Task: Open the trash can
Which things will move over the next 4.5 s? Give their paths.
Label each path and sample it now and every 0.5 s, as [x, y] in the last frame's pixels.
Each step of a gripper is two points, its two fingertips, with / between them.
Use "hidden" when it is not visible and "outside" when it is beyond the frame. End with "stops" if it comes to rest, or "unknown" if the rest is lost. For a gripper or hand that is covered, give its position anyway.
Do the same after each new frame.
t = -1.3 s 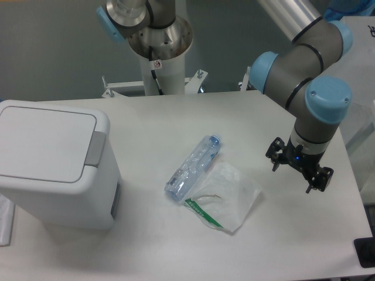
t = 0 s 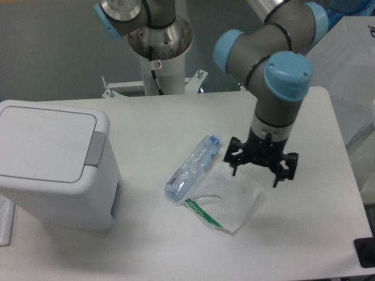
gripper: [273, 183]/[236, 172] [219, 184]/[177, 177] [167, 167]/[122, 158] [150, 157]/[106, 148] [147, 159]/[104, 149] [145, 163]/[102, 154] [144, 162]/[102, 153] [185, 172]/[141, 167] [263, 186]/[223, 177] [296, 186]/[261, 169]

